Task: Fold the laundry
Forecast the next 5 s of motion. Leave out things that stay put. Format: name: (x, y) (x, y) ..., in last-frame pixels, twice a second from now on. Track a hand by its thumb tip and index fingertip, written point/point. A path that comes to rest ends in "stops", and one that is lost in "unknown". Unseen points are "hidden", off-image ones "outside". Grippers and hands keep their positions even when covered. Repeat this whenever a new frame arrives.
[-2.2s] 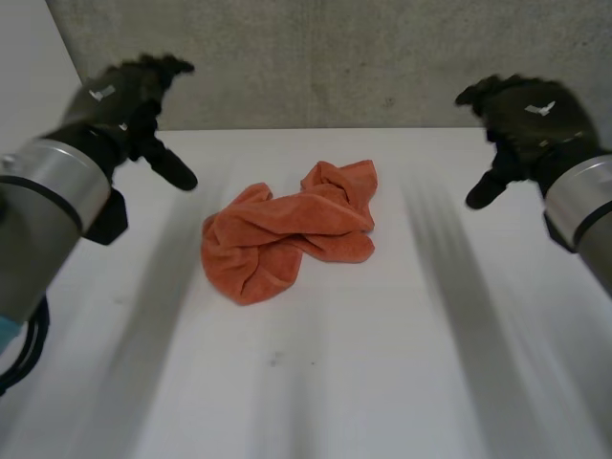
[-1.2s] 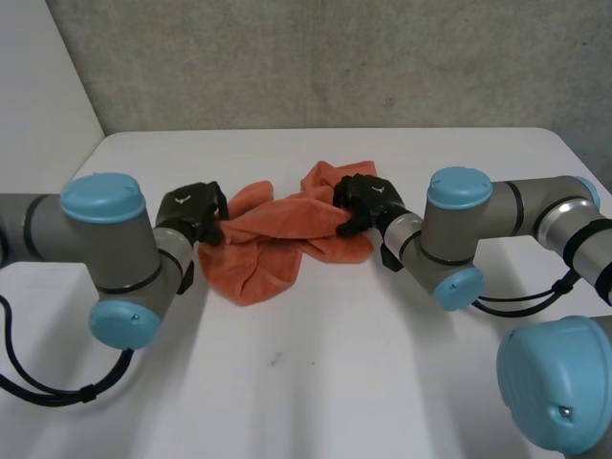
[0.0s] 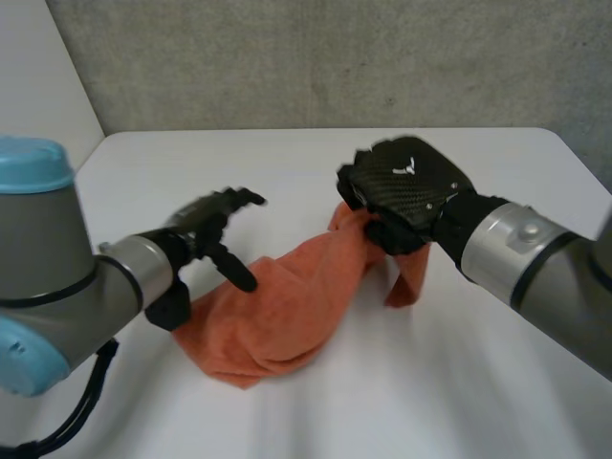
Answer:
orange towel: (298, 296) (321, 235) (287, 78) (281, 210) (274, 269) (275, 270) (277, 266) (315, 222) (331, 167) (312, 160) (291, 180)
left robot hand: (251, 286)/(262, 201) (271, 299)/(283, 260) outside (185, 221)/(197, 171) (186, 292)/(205, 230) (174, 359)/(191, 307) (178, 347)/(189, 309) (135, 202)/(139, 168) (123, 65)/(125, 35) (124, 40)/(128, 16) (112, 61)/(118, 39)
right robot hand: (370, 229)/(352, 204) (372, 142)/(364, 126) (412, 64)/(408, 55) (390, 226)/(377, 203) (410, 273)/(397, 251) (417, 276)/(404, 257) (420, 267)/(408, 248) (459, 169)/(449, 145) (485, 70)/(478, 42) (480, 92)/(473, 60) (469, 174)/(461, 136)

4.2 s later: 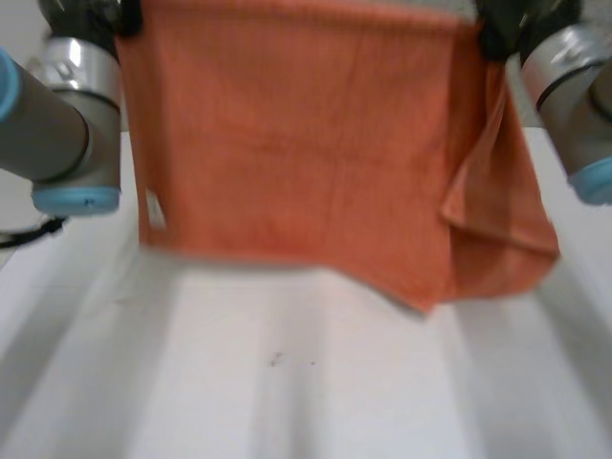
orange towel: (325, 148) (304, 168) (283, 188) (262, 208) (261, 208) (265, 216) (267, 224) (270, 230) stops
left robot hand: (132, 27)/(134, 3) (119, 48)/(124, 25) (106, 69)/(114, 48) (94, 91)/(103, 70) (95, 94)/(104, 73) (96, 108)/(105, 88) (95, 118)/(105, 100) (98, 128)/(110, 110) (100, 130)/(111, 113) (102, 132)/(113, 114) (105, 136)/(117, 118)
right robot hand: (486, 43)/(481, 14) (476, 125)/(468, 90) (465, 207)/(455, 166) (455, 289)/(443, 242) (454, 276)/(449, 244) (460, 229)/(459, 207) (457, 263)/(445, 232) (460, 281)/(445, 248) (457, 278)/(441, 242) (455, 273)/(440, 235) (452, 255)/(439, 225)

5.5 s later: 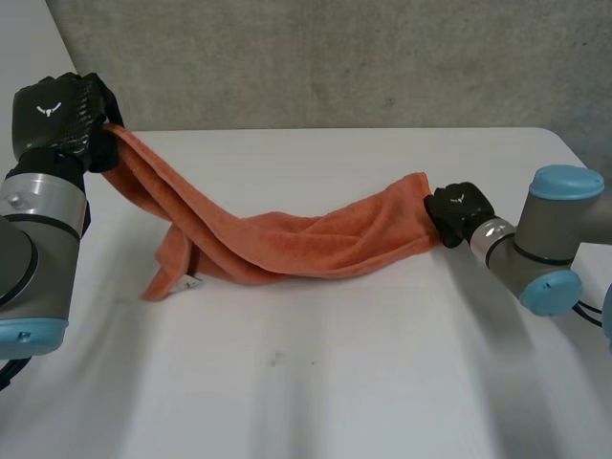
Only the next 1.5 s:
orange towel: (272, 232) (278, 236) (277, 234) (251, 193)
left robot hand: (111, 142)/(121, 127) (114, 148)/(125, 132) (112, 142)/(123, 126) (96, 68)/(110, 43)
right robot hand: (448, 241)/(437, 224) (503, 215)/(491, 218) (468, 268)/(447, 223) (391, 266)/(382, 223)

